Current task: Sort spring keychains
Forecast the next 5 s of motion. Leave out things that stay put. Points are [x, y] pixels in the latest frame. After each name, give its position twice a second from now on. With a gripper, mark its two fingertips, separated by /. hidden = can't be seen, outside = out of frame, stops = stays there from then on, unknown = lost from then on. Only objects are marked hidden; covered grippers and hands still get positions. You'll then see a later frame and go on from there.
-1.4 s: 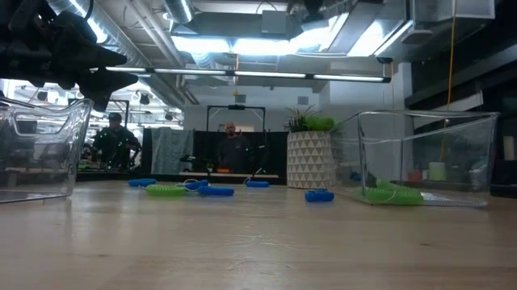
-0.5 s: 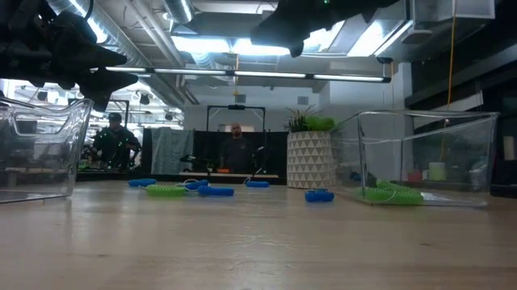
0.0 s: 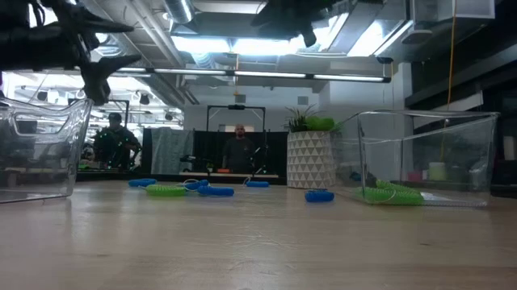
robot's left gripper: [142, 57]/[135, 31] [141, 51]/[135, 32] [159, 66]/[160, 60] [141, 119]/[144, 119] [133, 151]/[142, 152] [132, 178]/[140, 182] [135, 184]/[141, 186] [136, 183]/[136, 183] [149, 156]/[149, 156] [157, 127]/[157, 127] [154, 142]/[156, 141]
robot's right gripper: [254, 24]/[260, 31] [248, 27]/[254, 36] [248, 49]/[253, 56] [258, 65]/[262, 70] [258, 68]/[261, 72] [258, 76]/[262, 80] stops

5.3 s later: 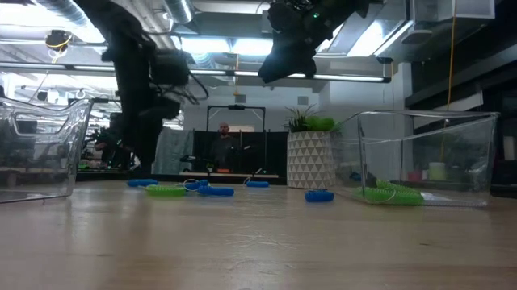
blue spring keychain: [142, 183] [142, 183] [142, 183] [144, 176] [156, 141] [161, 89] [157, 47] [135, 9] hidden hidden [2, 6]
robot's left gripper: [144, 163]/[151, 163] [130, 188]/[137, 191] [134, 189]/[136, 190] [137, 184]/[137, 185] [153, 144]/[154, 144] [161, 91]/[161, 91] [158, 55]/[158, 55] [131, 6]/[131, 5] outside outside outside

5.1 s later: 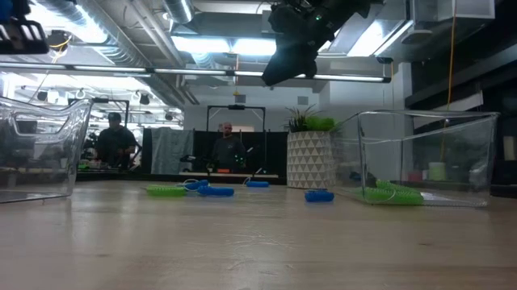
robot's left gripper: outside outside outside outside outside [32, 54]/[25, 35] [67, 58]/[64, 41] [105, 69]/[108, 54] [149, 52]/[152, 37] [160, 62]/[164, 49] [177, 84]/[180, 73]
robot's right gripper: [261, 81]/[265, 84] [261, 81]/[265, 84] [261, 81]/[265, 84] [261, 81]/[265, 85] [247, 48]/[250, 56] [289, 46]/[288, 53] [336, 32]/[336, 42] [374, 35]/[371, 46] [385, 58]/[384, 66] [391, 105]/[392, 111] [391, 105]/[392, 110]

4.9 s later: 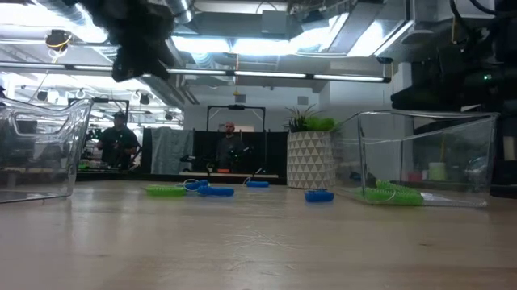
green spring keychain: [188, 186] [188, 186] [188, 186] [188, 186] [188, 186] [188, 186] [188, 186] [188, 186] [188, 186] [226, 150] [273, 104]
robot's left gripper: [169, 78]/[173, 67] [205, 101]/[209, 91] [207, 119]/[212, 112] [218, 107]/[222, 102] [221, 142]/[226, 138] [205, 151]/[209, 148] [198, 156]/[201, 154] [191, 186]/[190, 187] [188, 196]/[188, 197] [211, 171]/[212, 171] [282, 107]/[282, 106]

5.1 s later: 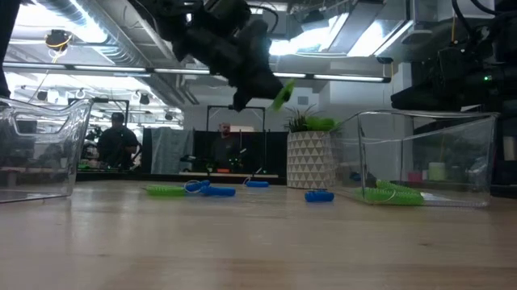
green spring keychain: [283, 95] [301, 66] [327, 60] [351, 77] [362, 85] [363, 80] [365, 70] [378, 193] stops
robot's left gripper: [289, 98]/[289, 97] [306, 69]/[307, 69] [333, 62]/[334, 61] [363, 87]/[363, 86] [364, 88]/[366, 84] [364, 82]/[366, 79] [367, 74]/[369, 70] [366, 77]/[370, 67] [359, 59]/[363, 45] [319, 60]/[321, 52] [269, 91]/[271, 88]

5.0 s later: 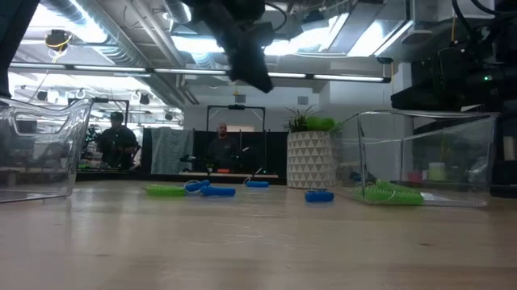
blue spring keychain: [197, 186] [197, 186] [197, 186] [197, 186] [197, 186] [197, 186] [197, 186] [196, 187] [199, 162] [201, 136] [204, 111]
robot's left gripper: [269, 91]/[271, 88] [255, 99]/[257, 97] [215, 102]/[214, 98] [212, 94]/[209, 89] [212, 130]/[208, 126] [196, 161]/[191, 161] [202, 176]/[196, 178] [200, 188]/[193, 190] [193, 194]/[189, 195] [198, 183]/[197, 184] [208, 115]/[207, 115]

